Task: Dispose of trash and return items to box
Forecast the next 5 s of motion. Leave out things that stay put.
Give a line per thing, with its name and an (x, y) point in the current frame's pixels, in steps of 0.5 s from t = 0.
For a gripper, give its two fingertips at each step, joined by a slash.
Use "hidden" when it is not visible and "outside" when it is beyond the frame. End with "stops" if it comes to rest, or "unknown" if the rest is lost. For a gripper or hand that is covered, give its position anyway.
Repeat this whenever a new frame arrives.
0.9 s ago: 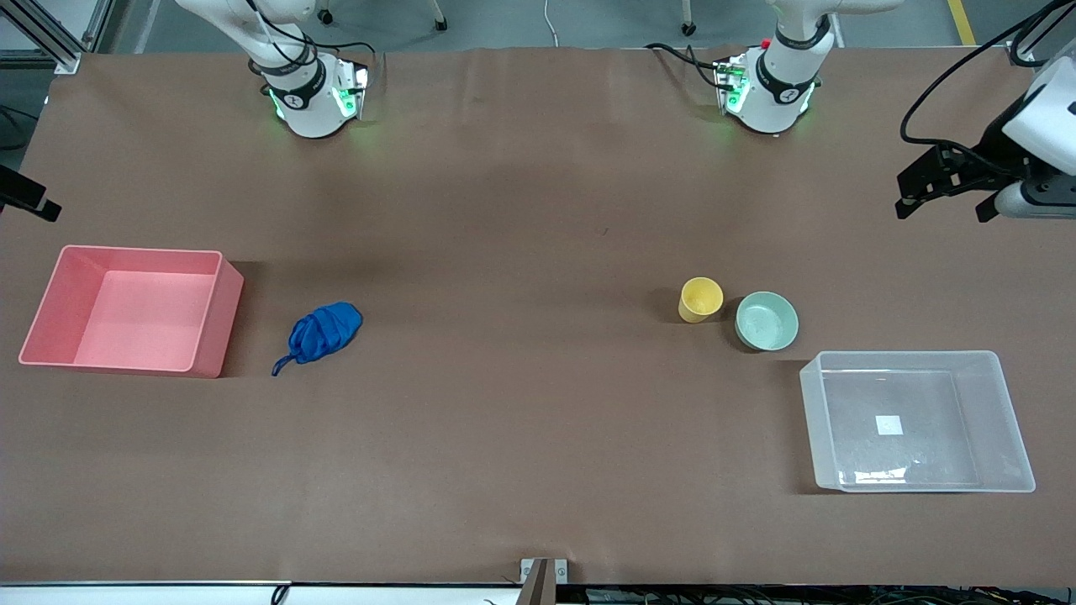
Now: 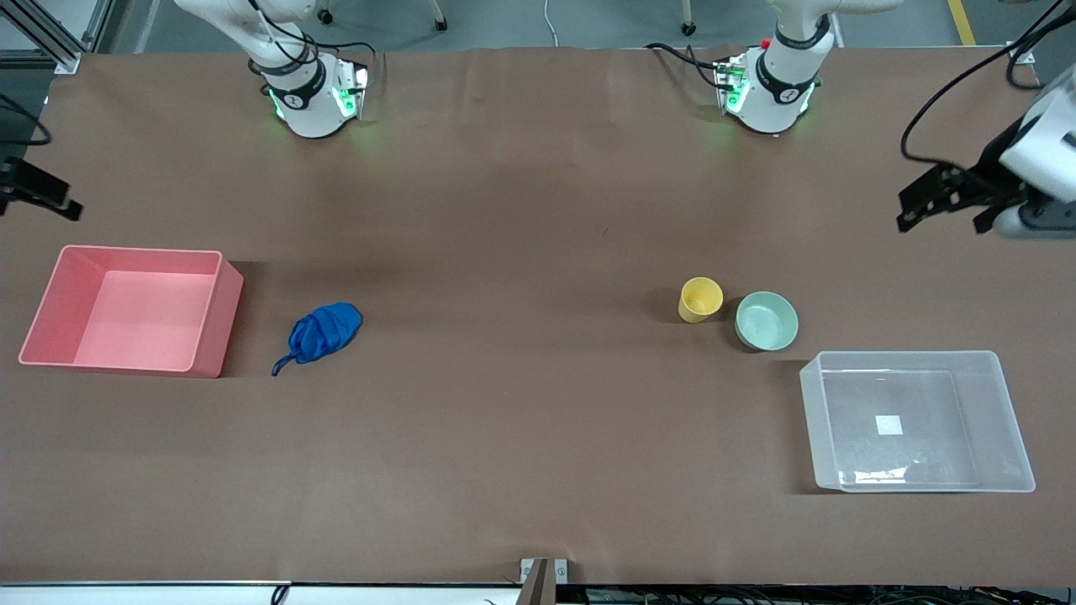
blue crumpled cloth: (323, 333) (323, 333) (323, 333) (323, 333) (325, 331) (327, 330) (262, 317) (175, 301) (135, 297) (169, 311) (172, 316)
mint green bowl: (767, 321) (767, 321) (767, 321) (767, 321) (767, 325) (796, 331) (828, 362) (859, 400) (876, 426) stops
robot's left gripper: (900, 228)/(970, 229) (839, 285)/(895, 286) (790, 315)/(836, 315) (774, 326)/(806, 326) (790, 329)/(792, 329) (821, 329)/(823, 329) (893, 388)/(896, 388) (920, 427)/(922, 427) (905, 433)/(907, 433) (911, 437)/(938, 438) (915, 386)/(968, 392)
robot's right gripper: (10, 210)/(78, 214) (151, 283)/(208, 286) (244, 327)/(291, 327) (288, 334)/(331, 333) (302, 334)/(330, 333) (316, 333)/(322, 333) (244, 311)/(251, 312) (116, 280)/(123, 281) (117, 295)/(123, 295) (124, 304)/(151, 305) (64, 298)/(118, 302)

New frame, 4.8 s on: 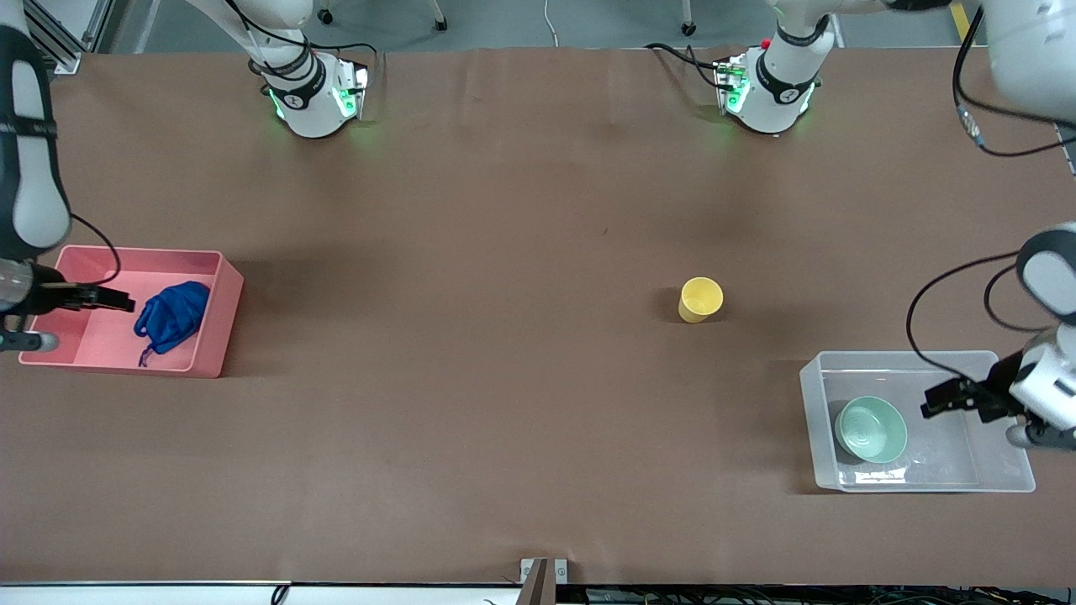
yellow cup: (699, 299) (699, 299) (699, 299) (699, 299) (699, 298) (714, 310) (789, 360) (869, 408) (888, 408) (884, 417) (884, 417)
robot's left gripper: (925, 413)/(977, 417) (862, 316)/(913, 325) (760, 290)/(806, 298) (716, 294)/(757, 304) (708, 302)/(725, 307) (719, 307)/(720, 308) (812, 365)/(814, 365) (901, 420)/(903, 420) (908, 414)/(911, 415) (907, 419)/(944, 424) (950, 362)/(1015, 373)
robot's right gripper: (80, 305)/(130, 306) (93, 278)/(150, 288) (26, 181)/(89, 194) (0, 185)/(71, 192) outside/(65, 196) stops

